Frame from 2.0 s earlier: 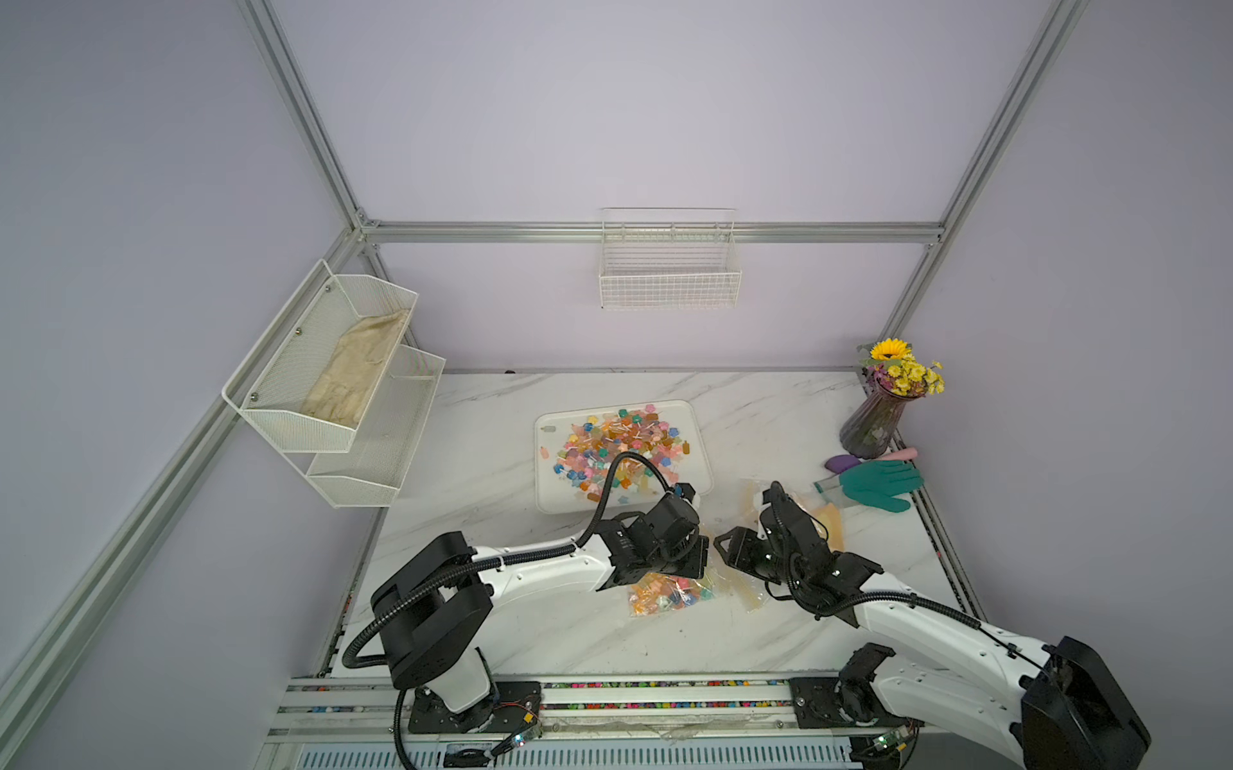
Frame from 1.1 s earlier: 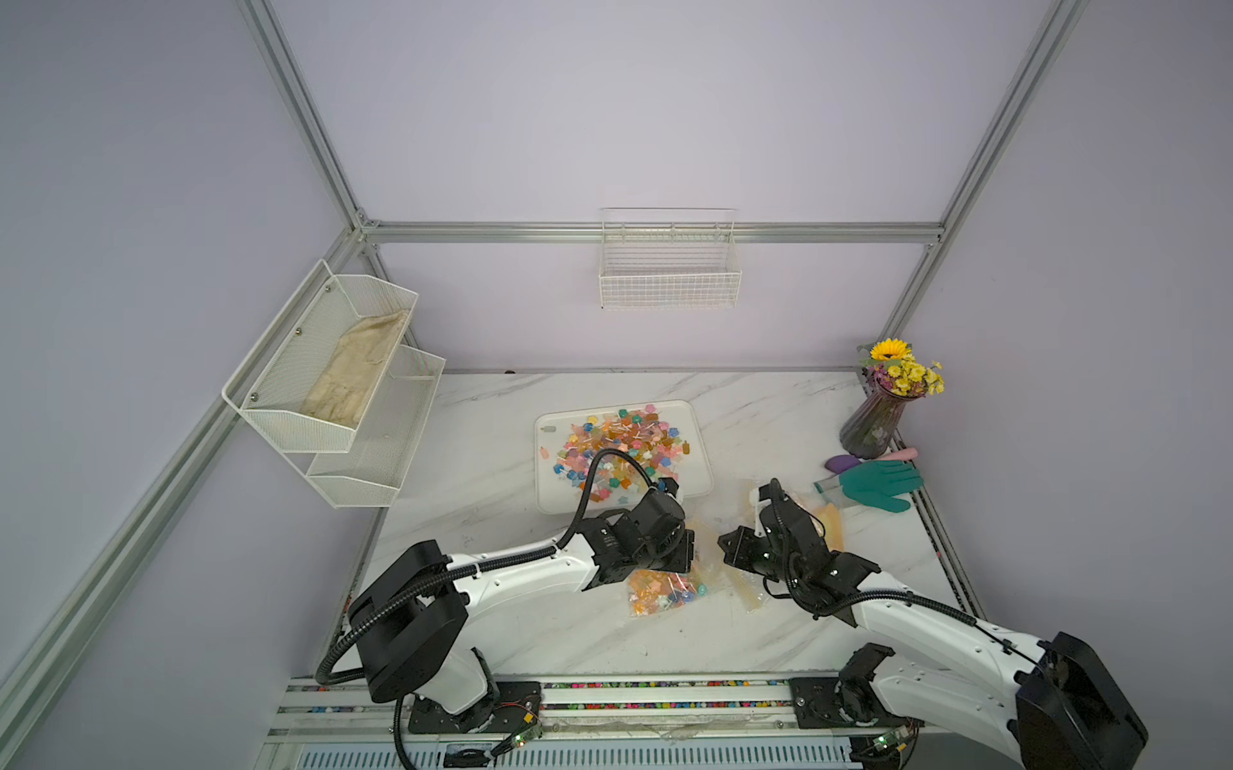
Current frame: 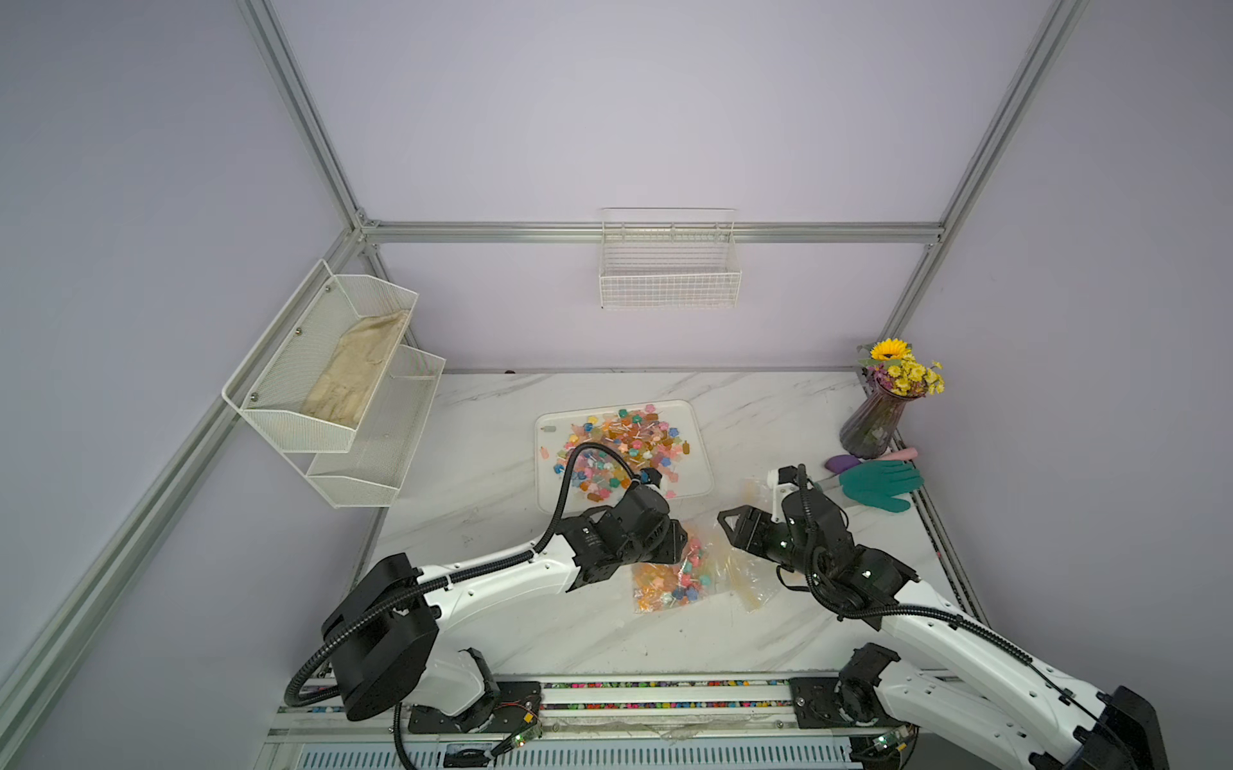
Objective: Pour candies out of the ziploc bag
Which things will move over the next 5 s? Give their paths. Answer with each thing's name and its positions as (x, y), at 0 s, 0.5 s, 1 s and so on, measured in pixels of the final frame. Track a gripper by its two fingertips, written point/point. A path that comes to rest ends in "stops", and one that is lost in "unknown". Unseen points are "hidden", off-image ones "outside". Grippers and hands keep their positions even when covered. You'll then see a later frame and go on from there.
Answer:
robot's left gripper: (668, 536)/(686, 537) (605, 550)/(643, 544) (620, 566)/(655, 557) (634, 566)/(660, 558) (641, 563)/(653, 559) (642, 561)/(653, 557) (644, 566)/(645, 565) (637, 563)/(637, 562) stops
robot's right gripper: (720, 516)/(741, 524) (705, 533)/(731, 540) (716, 533)/(744, 544) (706, 546)/(732, 556) (702, 548)/(725, 557) (702, 548)/(724, 556) stops

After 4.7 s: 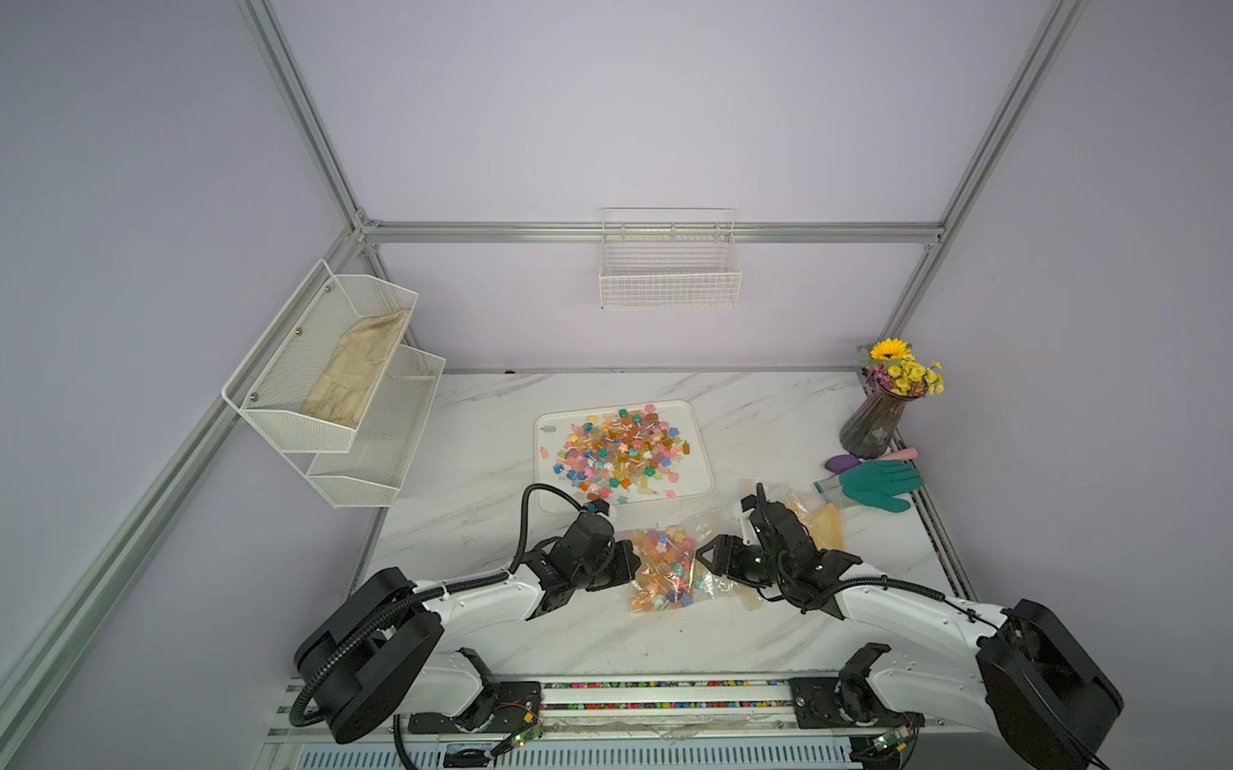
clear ziploc candy bag: (672, 568) (672, 568) (672, 566) (670, 561) (664, 555) (653, 539) (632, 511) (612, 482) (608, 459) (609, 449) (606, 446)
robot's left gripper: (639, 563)/(640, 563) (636, 567)/(642, 565) (638, 564)/(639, 564) (637, 562)/(638, 562) (636, 553)/(637, 553) (622, 540)/(623, 540) (602, 513)/(602, 513) (581, 476)/(582, 476) (571, 450)/(572, 450) (575, 428)/(575, 428) (573, 418)/(573, 417)
robot's right gripper: (697, 555)/(716, 562) (697, 555)/(716, 562) (696, 553)/(709, 557) (699, 550)/(711, 553) (698, 539)/(698, 539) (687, 513)/(687, 513) (664, 480)/(664, 480) (639, 455)/(639, 455) (638, 438)/(638, 438) stops

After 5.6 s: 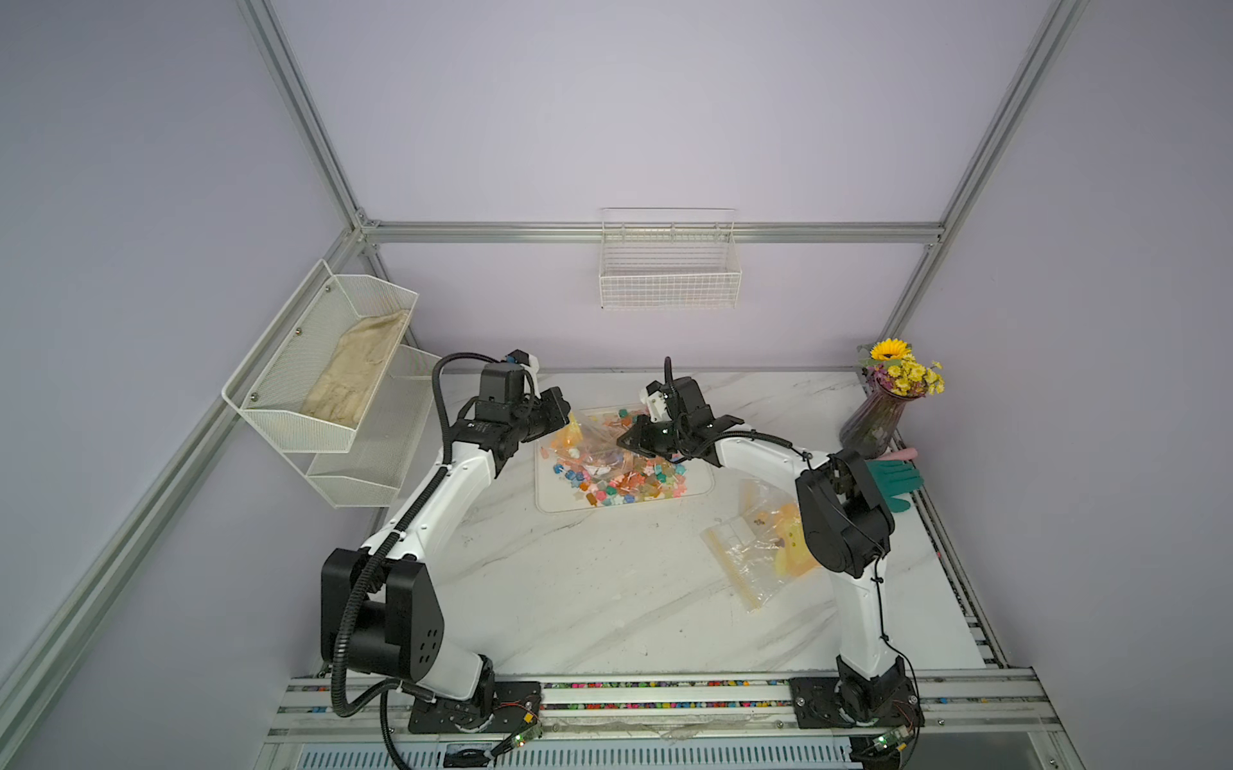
clear ziploc candy bag: (601, 443) (596, 442) (593, 441) (593, 441) (592, 443) (599, 442) (599, 439) (620, 441) (640, 441) (659, 491) (678, 570)
robot's left gripper: (568, 406)/(569, 405) (563, 399)/(564, 399) (562, 400)/(563, 400) (564, 399)/(565, 399) (570, 394)/(571, 394) (588, 396)/(589, 396) (607, 391)/(608, 392) (623, 411)/(623, 412) (615, 401)/(615, 402) (642, 460)/(642, 460) (655, 525)/(656, 526)
robot's right gripper: (618, 442)/(618, 442) (610, 434)/(611, 434) (613, 428)/(613, 428) (615, 429)/(620, 431) (618, 432)/(627, 435) (649, 406)/(659, 411) (663, 381)/(677, 387) (666, 369)/(685, 376) (689, 359)/(710, 368) (736, 359)/(763, 372) (740, 373)/(768, 387)

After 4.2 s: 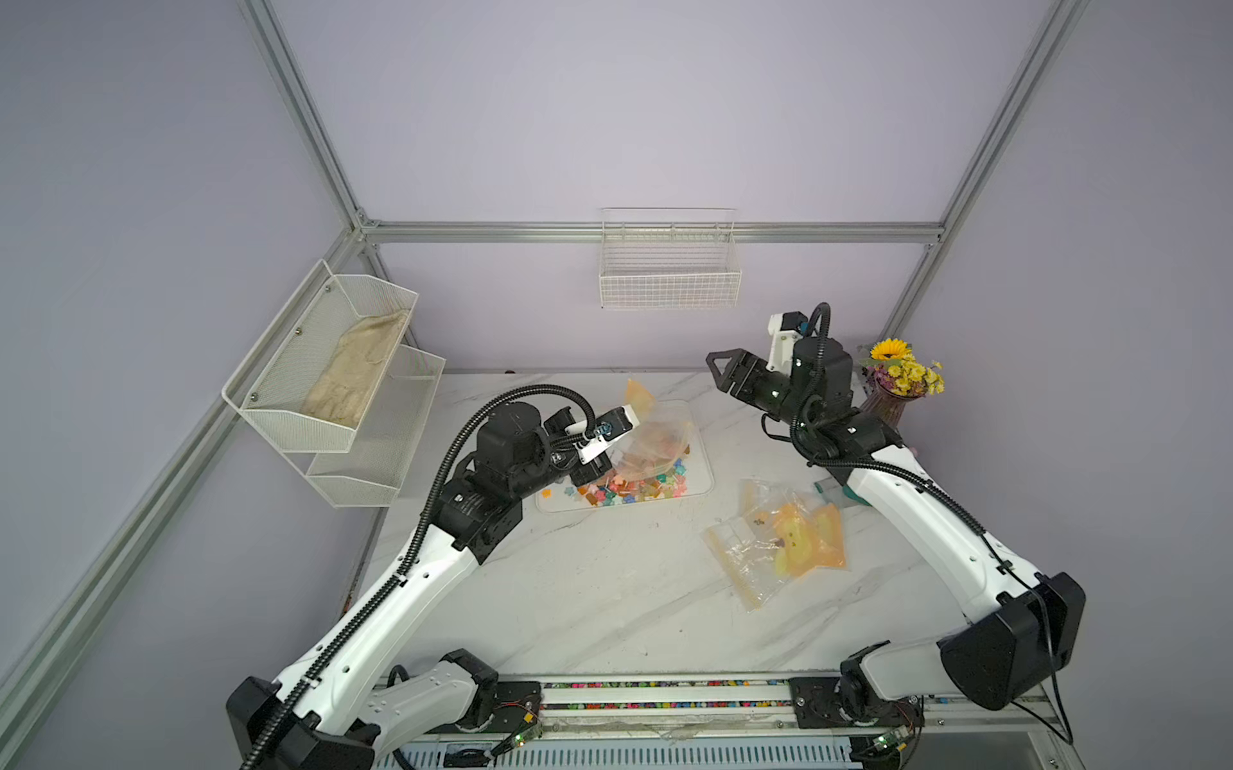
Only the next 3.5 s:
clear ziploc candy bag: (647, 441) (667, 525) (674, 571) (661, 570) stops
robot's left gripper: (623, 422)/(624, 423) (652, 489)/(652, 490) (649, 532)/(657, 535) (591, 500)/(629, 516) (434, 445)/(488, 430) (443, 491)/(491, 475) (464, 471)/(511, 464) (466, 466)/(513, 461)
robot's right gripper: (708, 358)/(733, 368) (743, 360)/(770, 375) (739, 378)/(767, 392) (749, 400)/(782, 411) (782, 427)/(822, 431) (778, 446)/(817, 450) stops

